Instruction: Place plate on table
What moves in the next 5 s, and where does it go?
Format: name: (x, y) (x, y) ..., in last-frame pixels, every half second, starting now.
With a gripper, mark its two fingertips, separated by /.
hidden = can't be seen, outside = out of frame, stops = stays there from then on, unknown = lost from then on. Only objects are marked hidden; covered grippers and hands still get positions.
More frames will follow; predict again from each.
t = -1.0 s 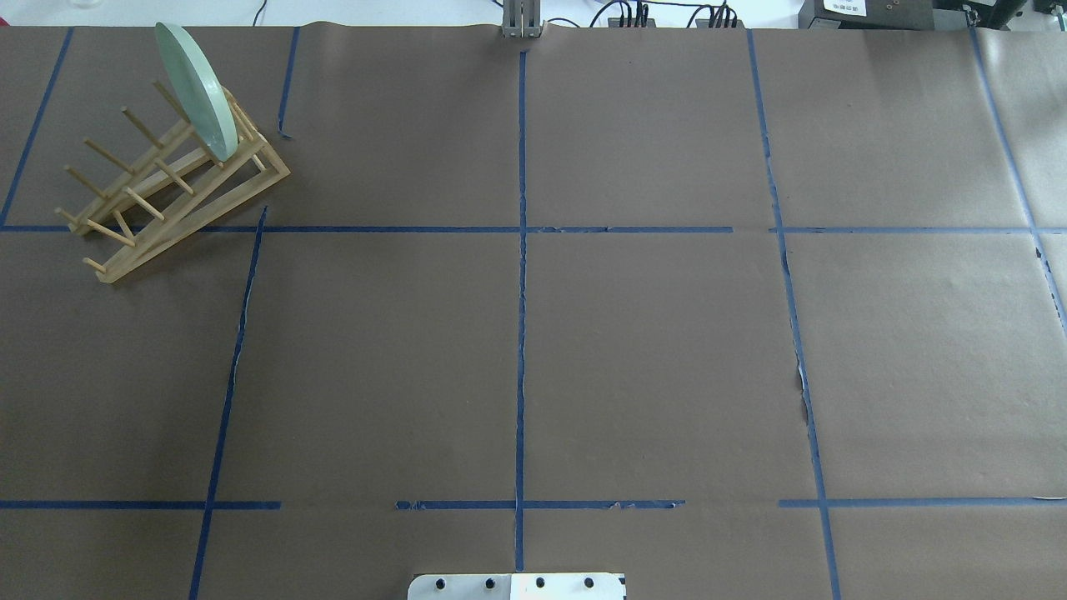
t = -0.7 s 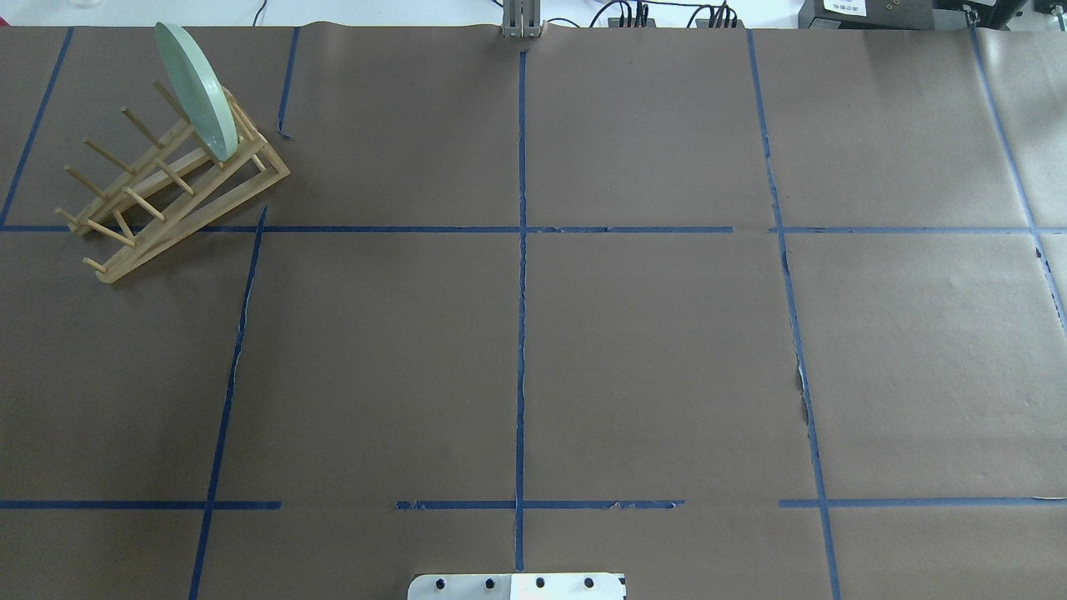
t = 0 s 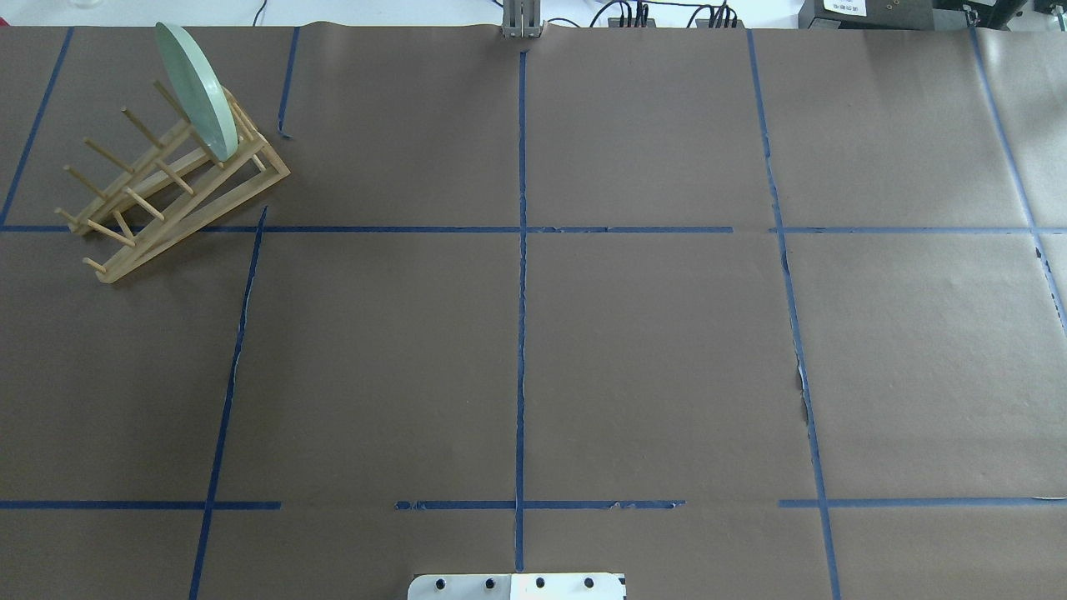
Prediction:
pale green plate: (197, 92) (197, 92) (197, 92) (197, 92) (197, 92) (197, 92) (181, 68) (180, 29) (254, 33) (340, 146) (375, 257)
black robot gripper: outside outside outside outside (115, 37)/(82, 56) (162, 37)/(144, 49) (161, 12)/(148, 19) outside outside (403, 143)/(392, 137) (420, 218)/(410, 212)

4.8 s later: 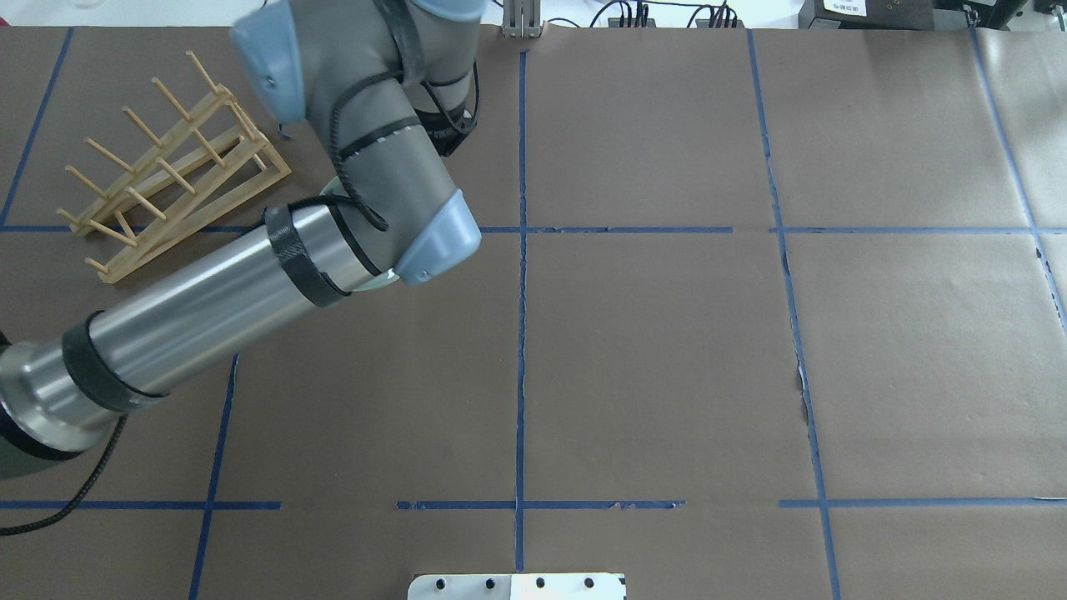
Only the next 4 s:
pale green plate: (377, 225) (373, 296) (370, 360) stops
black robot gripper: (420, 185)/(410, 178) (419, 257)/(410, 252) (422, 320)/(410, 313) (397, 238)/(368, 223) (236, 147)/(205, 129) outside outside outside outside

